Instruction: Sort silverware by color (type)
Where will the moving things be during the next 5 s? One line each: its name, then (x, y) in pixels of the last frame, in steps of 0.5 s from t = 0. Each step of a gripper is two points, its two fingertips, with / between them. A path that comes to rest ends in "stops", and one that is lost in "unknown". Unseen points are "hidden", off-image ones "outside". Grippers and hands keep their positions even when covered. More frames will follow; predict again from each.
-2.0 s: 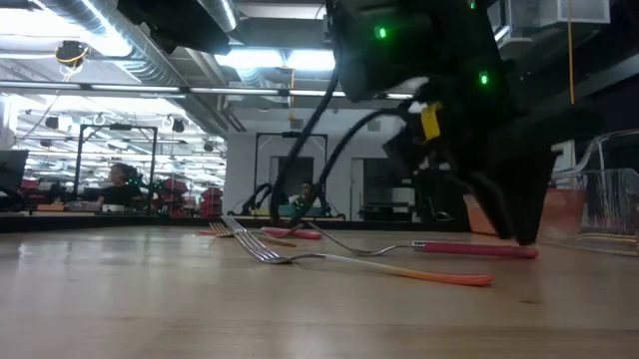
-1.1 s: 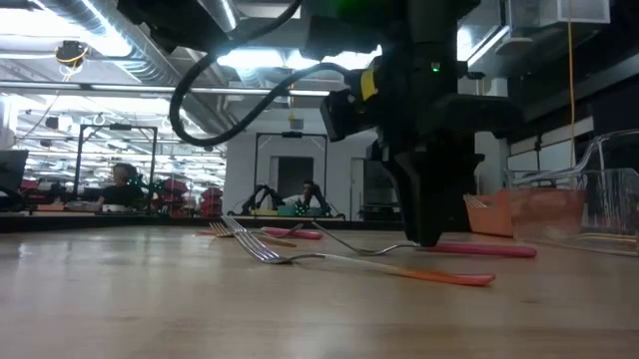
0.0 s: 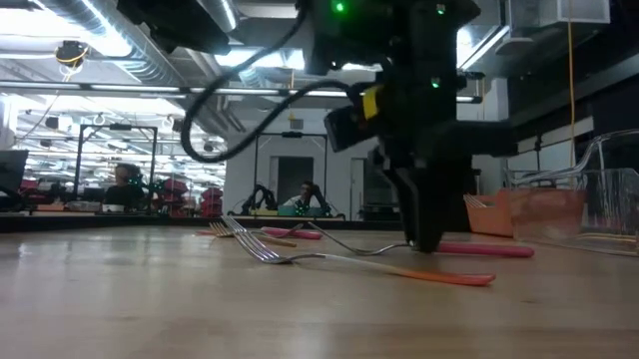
pink-handled fork: (420, 245) (420, 245) (420, 245) (420, 245) (420, 245) (420, 229) (431, 150) (507, 44) hidden hidden hidden
robot's left gripper: (229, 52)/(227, 46) (230, 52)/(227, 46) (230, 52)/(227, 46) (230, 52)/(227, 46) (230, 52)/(227, 45) (225, 47)/(222, 40) (207, 40)/(201, 32) (206, 44)/(201, 37) stops
robot's right gripper: (424, 251)/(413, 244) (423, 258)/(413, 250) (420, 258)/(410, 250) (416, 258)/(407, 251) (411, 256)/(408, 254) (413, 247)/(413, 247) (413, 180)/(412, 180) (499, 53)/(498, 54) outside outside outside

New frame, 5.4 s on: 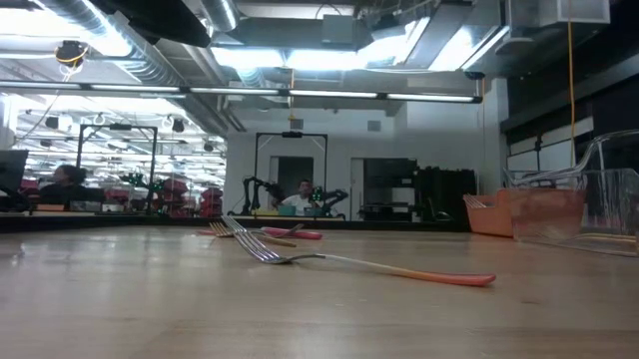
robot's left gripper: (209, 43)/(205, 36) (210, 43)/(205, 36) (209, 43)/(205, 36) (209, 43)/(205, 36) (220, 50)/(218, 44) (249, 71)/(251, 67) (274, 64)/(274, 59) (285, 128)/(284, 124) (267, 196)/(260, 198) (253, 224)/(245, 227) (244, 230)/(239, 233)
robot's right gripper: outside outside outside outside outside outside outside (538, 48)/(529, 59) (463, 45)/(458, 56) stops

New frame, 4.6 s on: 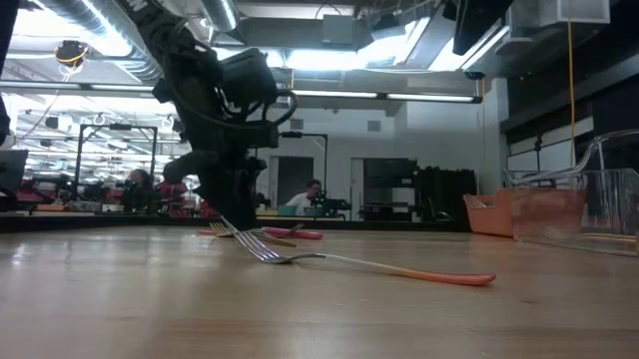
gold fork: (252, 235) (251, 235) (249, 235) (249, 235) (249, 235) (249, 235) (250, 235) (263, 222) (317, 158) (372, 93) (390, 65)
robot's left gripper: (251, 227)/(244, 230) (245, 230)/(239, 232) (244, 230)/(237, 233) (254, 221)/(248, 223) (237, 227)/(230, 229) (237, 236)/(229, 239) (233, 239)/(225, 241) (231, 238)/(231, 238) (305, 168)/(305, 168) (348, 104)/(348, 104) (365, 79)/(365, 80)
robot's right gripper: (464, 44)/(458, 56) (464, 44)/(458, 56) (464, 44)/(458, 56) (464, 44)/(458, 56) (464, 45)/(458, 56) (464, 45)/(458, 56) (490, 60)/(481, 69) (527, 51)/(513, 58) (484, 35)/(478, 42) (408, 24)/(408, 38) (384, 49)/(386, 62)

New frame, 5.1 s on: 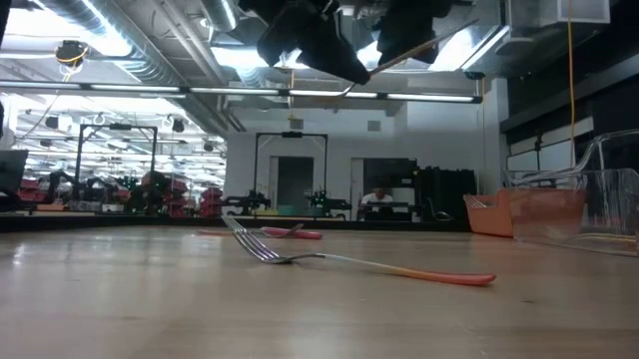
gold fork: (391, 63) (397, 56) (400, 53) (401, 54) (400, 56) (413, 66) (452, 61) (536, 82) (583, 127) (593, 179) (594, 181)
robot's left gripper: (366, 79)/(366, 79) (371, 70)/(371, 71) (375, 65)/(375, 66) (375, 63)/(375, 64) (375, 62)/(375, 65) (377, 55)/(376, 61) (373, 47)/(372, 52) (365, 58)/(365, 63) (362, 66)/(362, 71) (360, 75)/(360, 79) (360, 75)/(360, 79)
robot's right gripper: (381, 52)/(383, 65) (382, 54)/(384, 67) (384, 52)/(385, 63) (387, 57)/(387, 58) (384, 58)/(384, 58) (394, 71)/(394, 71) (438, 68)/(438, 68) (521, 90)/(521, 90) (564, 133)/(564, 133) (573, 182)/(573, 182) (578, 185)/(578, 185)

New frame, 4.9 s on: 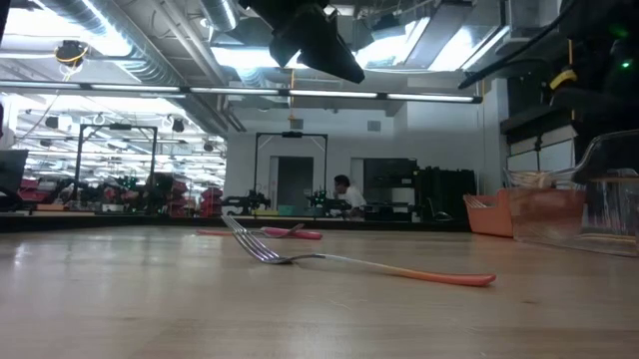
gold fork: (593, 179) (597, 192) (600, 206) (601, 215) (599, 229) (597, 237) stops
robot's left gripper: (360, 75)/(360, 79) (359, 75)/(360, 79) (359, 75)/(360, 79) (359, 75)/(360, 79) (359, 75)/(360, 79) (361, 74)/(362, 77) (359, 70)/(361, 72) (326, 116)/(327, 116) (287, 165)/(287, 165) (252, 211)/(250, 213) (255, 217)/(254, 220)
robot's right gripper: (575, 183)/(575, 183) (589, 195)/(589, 195) (595, 212)/(595, 212) (591, 225)/(591, 225) (592, 226)/(594, 224) (592, 228)/(596, 224) (614, 189)/(616, 185) (532, 102)/(535, 101) (474, 76)/(476, 78) stops

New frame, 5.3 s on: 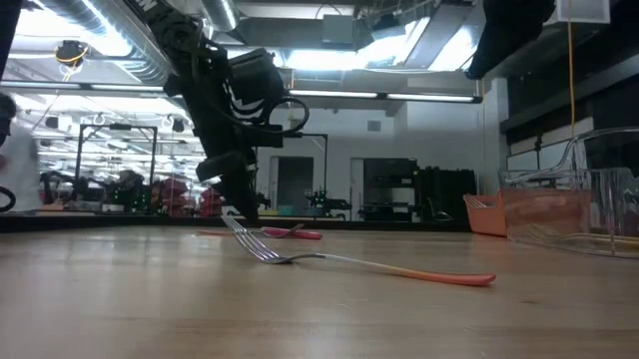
orange-handled fork: (249, 232) (249, 232) (249, 232) (249, 232) (250, 232) (250, 232) (247, 232) (251, 231) (264, 228) (265, 228) (261, 230)
robot's left gripper: (254, 217)/(253, 220) (252, 219)/(251, 221) (245, 221)/(243, 223) (232, 231)/(230, 233) (239, 233)/(237, 235) (239, 233)/(239, 234) (239, 234)/(239, 234) (243, 232)/(243, 232) (265, 220)/(265, 220) (254, 229)/(254, 229) (251, 231)/(251, 231)

